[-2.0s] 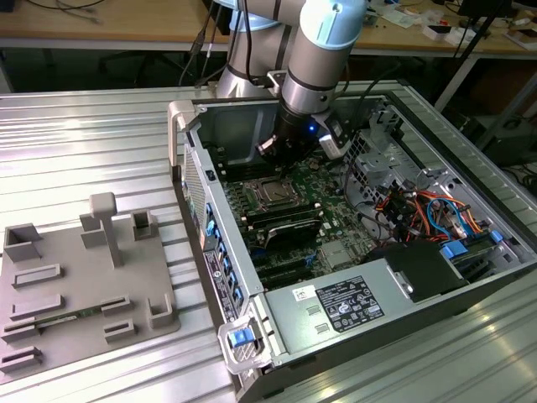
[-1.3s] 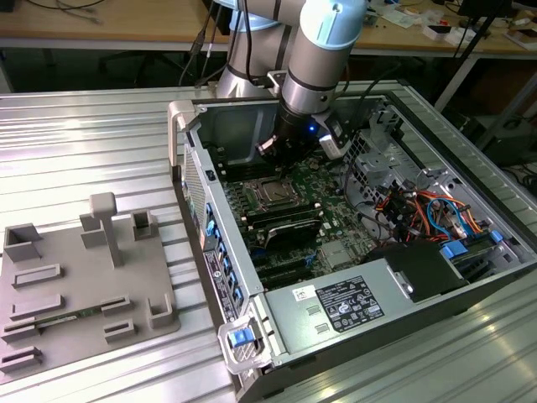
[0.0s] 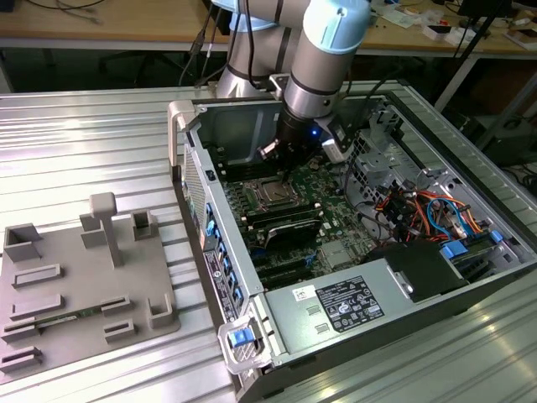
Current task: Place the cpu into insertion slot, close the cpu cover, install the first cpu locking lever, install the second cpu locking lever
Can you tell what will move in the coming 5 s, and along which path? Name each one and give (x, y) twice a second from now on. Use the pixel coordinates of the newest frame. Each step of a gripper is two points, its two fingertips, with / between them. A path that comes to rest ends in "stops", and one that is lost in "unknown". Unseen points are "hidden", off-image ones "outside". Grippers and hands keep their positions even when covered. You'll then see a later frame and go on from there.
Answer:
first cpu locking lever: (287, 180) (288, 180) (289, 182) (291, 184) (293, 185) stops
gripper: (285, 176)/(284, 176) (287, 174)/(286, 174) (289, 176)/(288, 176) (294, 181)/(294, 181) (298, 183)/(298, 184) (300, 187)/(300, 187) stops

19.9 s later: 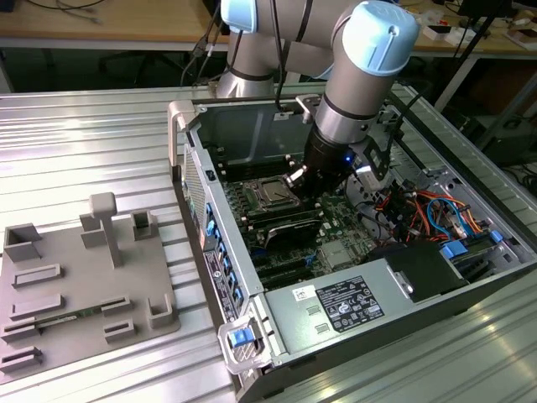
gripper: (310, 203)/(310, 203) (308, 200)/(308, 200) (308, 196)/(308, 196) (307, 194)/(307, 194) (302, 194)/(302, 195) (296, 195)/(296, 195) (289, 196)/(289, 196) (286, 197)/(286, 197) (284, 197)/(284, 197) (282, 196)/(282, 196) (279, 197)/(279, 197)

